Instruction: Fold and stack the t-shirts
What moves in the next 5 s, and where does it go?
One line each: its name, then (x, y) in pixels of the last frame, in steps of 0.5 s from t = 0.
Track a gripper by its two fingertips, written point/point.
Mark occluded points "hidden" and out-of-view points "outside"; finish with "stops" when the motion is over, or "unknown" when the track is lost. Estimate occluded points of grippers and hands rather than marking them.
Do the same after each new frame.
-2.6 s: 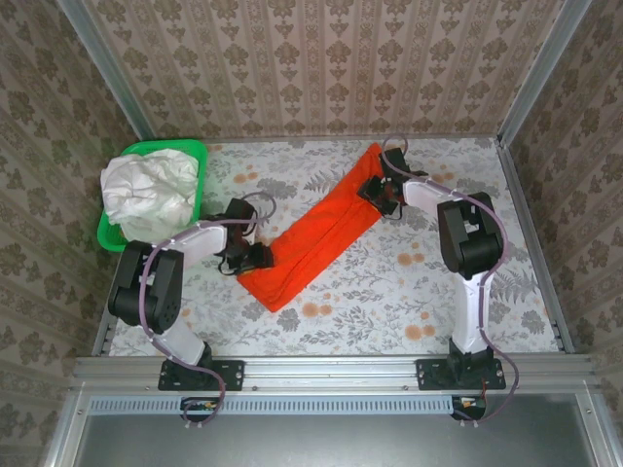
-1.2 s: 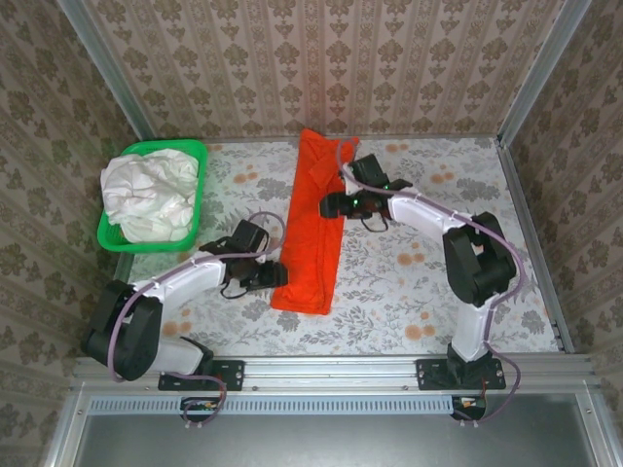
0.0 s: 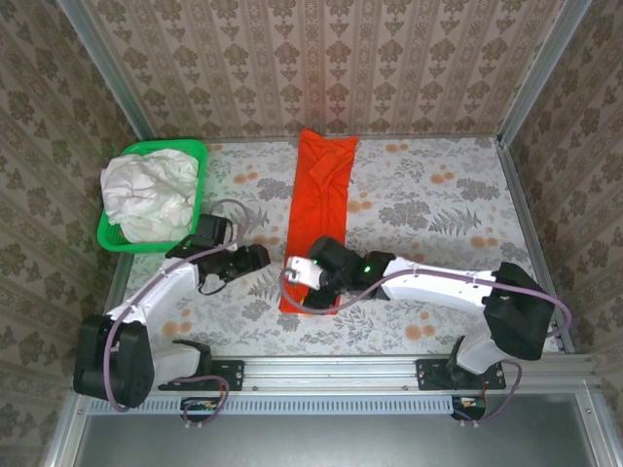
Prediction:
orange t-shirt: (318, 220) (319, 220) (319, 220) (320, 217) (323, 207) (324, 202) (323, 198) stops
robot's left gripper: (247, 270)/(267, 261) (226, 263)/(247, 251) (220, 260)/(247, 250) (214, 245)/(244, 246) (221, 235)/(247, 253) (235, 236)/(254, 259) (242, 233)/(257, 258) (247, 229)/(261, 255) (250, 223)/(262, 248) (256, 221)/(267, 247) (260, 221)/(271, 247)
robot's right gripper: (304, 300)/(310, 272) (306, 313)/(308, 290) (306, 310)/(306, 305) (311, 297)/(311, 296) (325, 273)/(325, 273) (324, 228)/(324, 228) (313, 209)/(313, 209) (315, 202)/(315, 202) (316, 198)/(316, 198) (316, 203)/(326, 185) (308, 201)/(319, 182)

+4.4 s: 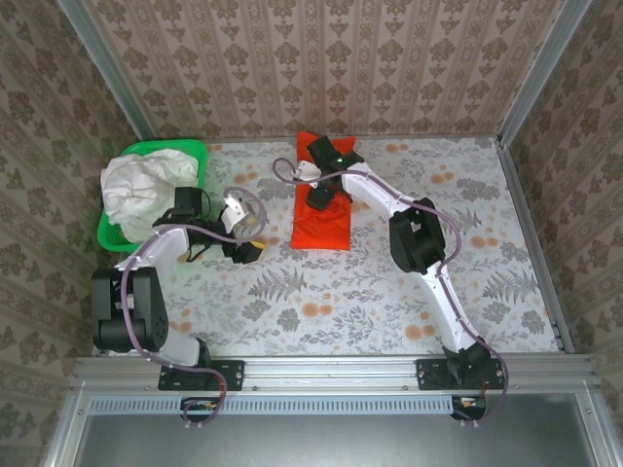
orange t-shirt: (323, 194) (323, 193) (323, 193) (324, 194) (325, 198) (326, 201) (330, 221) (337, 240) (339, 237) (335, 227) (333, 214)
robot's left gripper: (255, 221)/(266, 247) (260, 221)/(271, 247) (261, 218)/(272, 244) (257, 218)/(268, 245) (251, 218)/(264, 245) (250, 218)/(264, 244) (251, 221)/(264, 248) (258, 224)/(270, 253) (259, 216)/(270, 244) (261, 209)/(271, 236) (262, 201)/(272, 227)
robot's right gripper: (316, 201)/(325, 185) (311, 205)/(322, 185) (310, 202)/(323, 183) (315, 254)/(322, 233) (313, 248)/(319, 231) (315, 238)/(315, 238) (326, 269)/(326, 268) (336, 285)/(337, 285) (335, 223)/(335, 223) (327, 201)/(327, 201) (325, 180)/(325, 180)

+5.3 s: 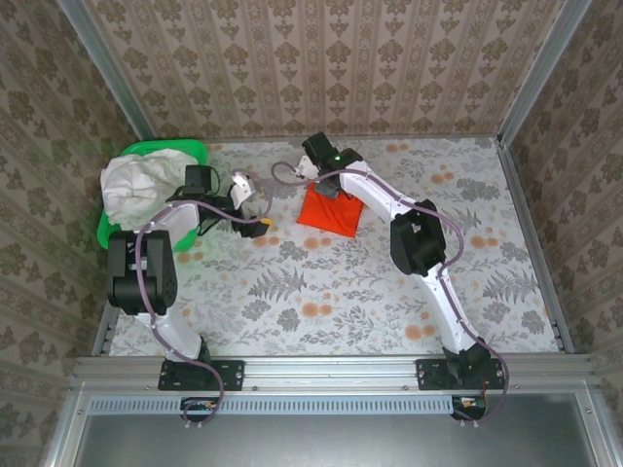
orange t-shirt: (332, 205) (336, 198) (336, 198) (337, 211) (339, 227) (338, 228) (337, 226) (333, 218) (332, 215) (335, 212) (343, 210)
robot's left gripper: (264, 196)/(273, 222) (277, 181)/(291, 204) (299, 172)/(321, 170) (316, 205)/(325, 202) (305, 231)/(320, 228) (309, 207)/(321, 205) (315, 208)/(315, 208) (307, 194)/(307, 194) (298, 196)/(306, 194) (263, 198)/(294, 193) (235, 213)/(270, 216)
robot's right gripper: (331, 180)/(331, 180) (337, 176)/(362, 158) (366, 190)/(385, 200) (357, 199)/(362, 202) (360, 224)/(367, 227) (358, 199)/(370, 203) (363, 209)/(363, 209) (361, 192)/(361, 192) (352, 186)/(364, 189) (330, 191)/(352, 190) (319, 217)/(342, 210)

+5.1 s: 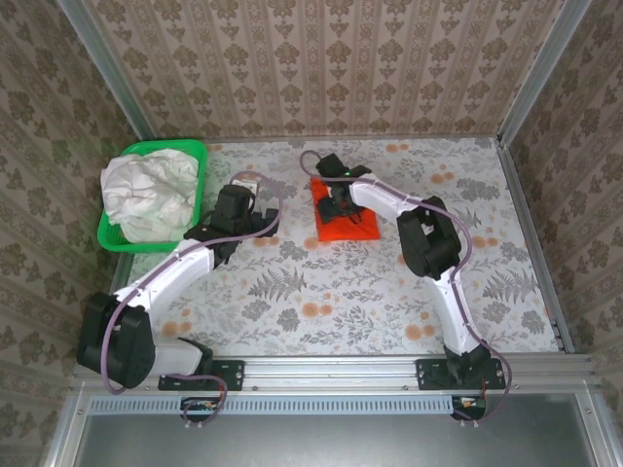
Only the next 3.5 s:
orange t-shirt: (345, 209) (412, 206) (440, 208) (455, 209) (472, 210) (482, 212) stops
robot's left gripper: (236, 210)/(270, 214) (244, 206)/(277, 213) (243, 202)/(277, 210) (243, 201)/(277, 209) (238, 206)/(272, 213) (217, 209)/(252, 214) (197, 221)/(231, 223) (188, 210)/(221, 211)
robot's right gripper: (329, 215)/(352, 208) (407, 216)/(431, 207) (427, 214)/(453, 210) (407, 196)/(426, 191) (442, 199)/(459, 196) (435, 188)/(469, 190) (426, 222)/(459, 226) (416, 215)/(449, 216)

